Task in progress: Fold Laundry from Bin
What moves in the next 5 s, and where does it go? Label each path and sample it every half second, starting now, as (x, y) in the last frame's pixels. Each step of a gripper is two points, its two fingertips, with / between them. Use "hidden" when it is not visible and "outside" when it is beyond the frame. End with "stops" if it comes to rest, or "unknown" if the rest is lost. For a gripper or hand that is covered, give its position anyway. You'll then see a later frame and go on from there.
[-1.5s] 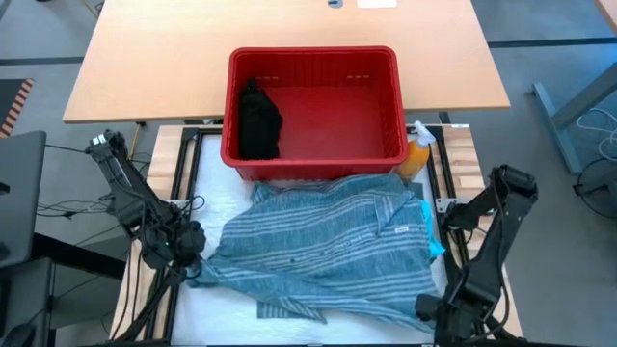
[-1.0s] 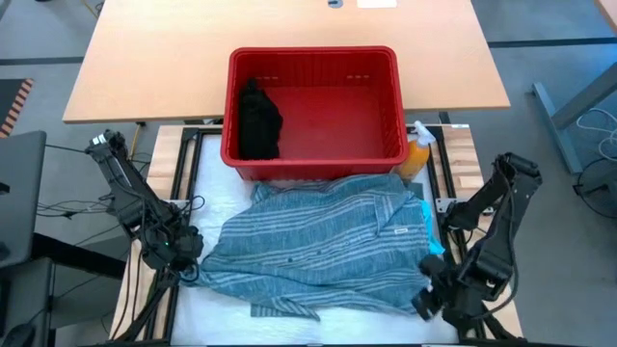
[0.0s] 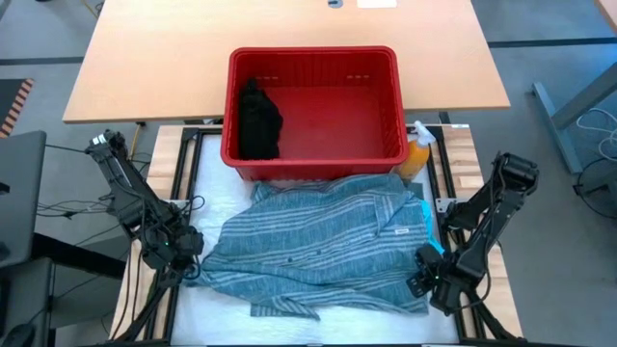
blue striped shirt: (326, 248) (320, 241) (313, 235) (304, 227) (283, 197) (281, 221) (303, 283) (310, 267) (309, 240) (312, 240) (303, 247)
robot's left gripper: (196, 274)/(196, 274) (197, 273)/(197, 273) (210, 260)/(210, 260) (180, 230)/(180, 230) (161, 193)/(161, 193) (93, 197)/(93, 197) (103, 281)/(103, 281) (204, 186)/(204, 186) (211, 176)/(211, 176) (223, 189)/(223, 189) (205, 229)/(205, 229)
robot's right gripper: (419, 281)/(431, 275) (415, 281)/(416, 281) (408, 253)/(408, 252) (430, 194)/(430, 194) (445, 146)/(445, 146) (469, 189)/(469, 189) (463, 265)/(463, 264) (417, 202)/(417, 201) (408, 179)/(408, 178) (404, 184)/(404, 184) (390, 196)/(390, 195)

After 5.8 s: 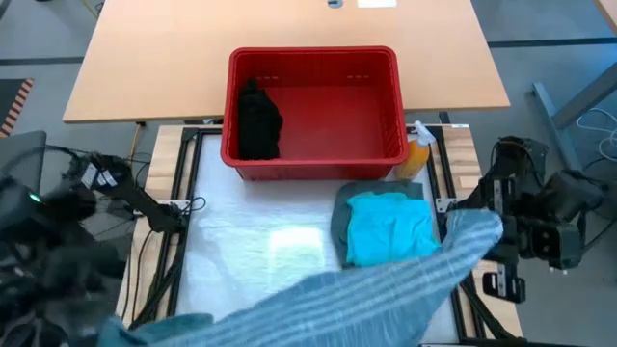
blue striped shirt: (335, 308) (296, 262) (287, 292) (302, 305) (304, 277) (301, 256) stops
robot's left gripper: outside (202, 264)/(202, 264) outside outside (216, 204)/(216, 204) (217, 185)/(217, 185) (215, 188)/(215, 188) (210, 185)/(213, 186) (199, 161)/(206, 163) (228, 214)/(226, 222) (220, 287)/(214, 296)
robot's right gripper: (471, 246)/(470, 245) (402, 201)/(402, 200) (439, 272)/(439, 271) (424, 269)/(424, 268) (375, 197)/(376, 196) (389, 192)/(390, 191) (395, 203)/(395, 203) (403, 212)/(407, 210) (411, 211)/(418, 206) (374, 226)/(375, 221) (368, 323)/(367, 314)

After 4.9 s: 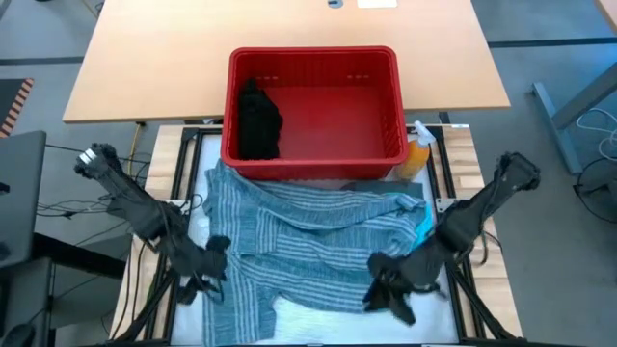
blue striped shirt: (302, 253) (302, 253) (302, 253) (302, 253) (302, 253) (301, 254) (301, 255) (300, 257) (301, 270) (300, 281) (302, 270)
robot's left gripper: (225, 283)/(220, 292) (221, 293)/(214, 301) (224, 296)/(217, 308) (214, 292)/(203, 305) (215, 288)/(206, 299) (215, 296)/(215, 296) (215, 303)/(215, 303) (219, 310)/(219, 310) (218, 323)/(218, 323) (207, 328)/(207, 328) (209, 293)/(209, 293)
robot's right gripper: (365, 310)/(363, 302) (389, 331)/(388, 321) (401, 326)/(399, 315) (389, 317)/(387, 304) (386, 308)/(386, 299) (382, 306)/(381, 300) (390, 317)/(388, 301) (393, 299)/(393, 298) (400, 338)/(400, 338) outside (393, 301)/(393, 301)

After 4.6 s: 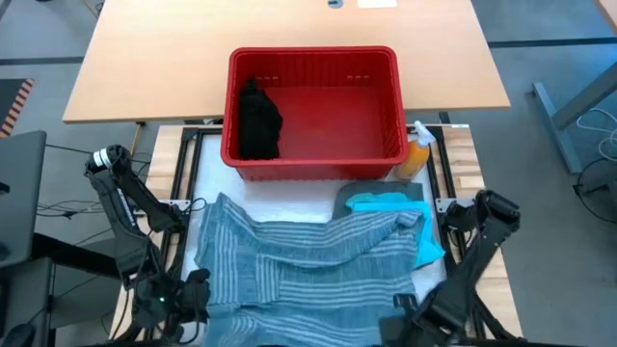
blue striped shirt: (300, 283) (303, 266) (305, 256) (306, 251) (308, 245) stops
robot's left gripper: (209, 324)/(209, 324) (207, 285)/(207, 285) (204, 223)/(204, 223) (207, 209)/(207, 209) (217, 210)/(217, 210) (213, 199)/(219, 205) (266, 224)/(267, 234) (298, 251)/(296, 261) (308, 257)/(307, 267) (304, 260)/(304, 271) (326, 275)/(326, 286)
robot's right gripper: outside (393, 288)/(394, 287) (404, 244)/(404, 244) (396, 224)/(397, 223) (395, 211)/(395, 210) (391, 203)/(396, 193) (388, 231)/(395, 222) (407, 278)/(419, 273) (397, 265)/(410, 262) (409, 263)/(411, 263) (413, 259)/(413, 259)

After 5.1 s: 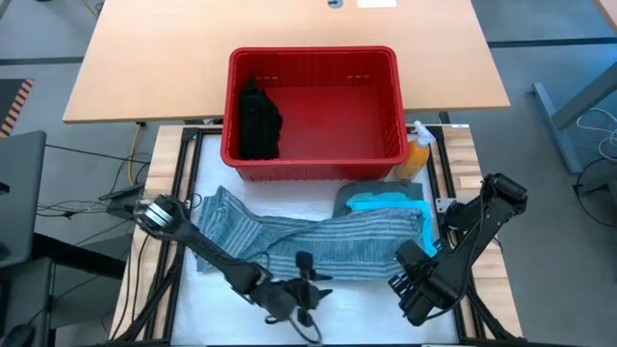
robot's left gripper: (334, 277)/(334, 288) (342, 271)/(340, 286) (337, 266)/(338, 283) (340, 262)/(342, 275) (340, 264)/(340, 264) (334, 239)/(334, 239) (329, 238)/(329, 238) (329, 239)/(329, 239) (327, 245)/(327, 245) stops
robot's right gripper: (413, 259)/(413, 259) (412, 259)/(413, 259) (411, 257)/(411, 257) (410, 256)/(410, 256) (416, 261)/(416, 261) (422, 262)/(422, 261) (425, 273)/(430, 264) (405, 274)/(412, 267) (406, 253)/(415, 247) (409, 255)/(419, 248) (402, 260)/(413, 254)

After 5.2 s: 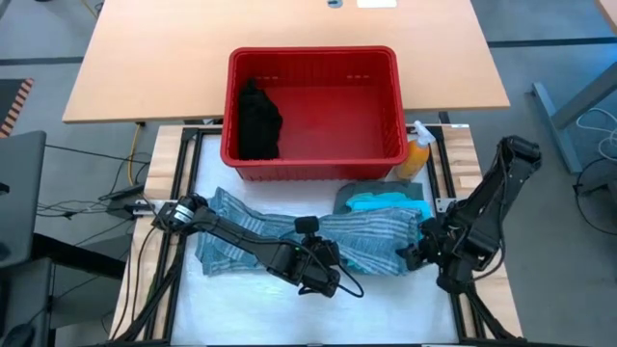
robot's left gripper: (327, 243)/(327, 243) (328, 246)/(328, 246) (328, 260)/(328, 260) stops
robot's right gripper: (396, 251)/(407, 245) (398, 248)/(399, 248) (403, 244)/(403, 243) (397, 247)/(405, 243) (393, 259)/(405, 253) (406, 253)/(420, 249) (407, 232)/(422, 230) (386, 236)/(399, 233) (395, 228)/(409, 225) (391, 235)/(404, 231) (384, 234)/(385, 234)

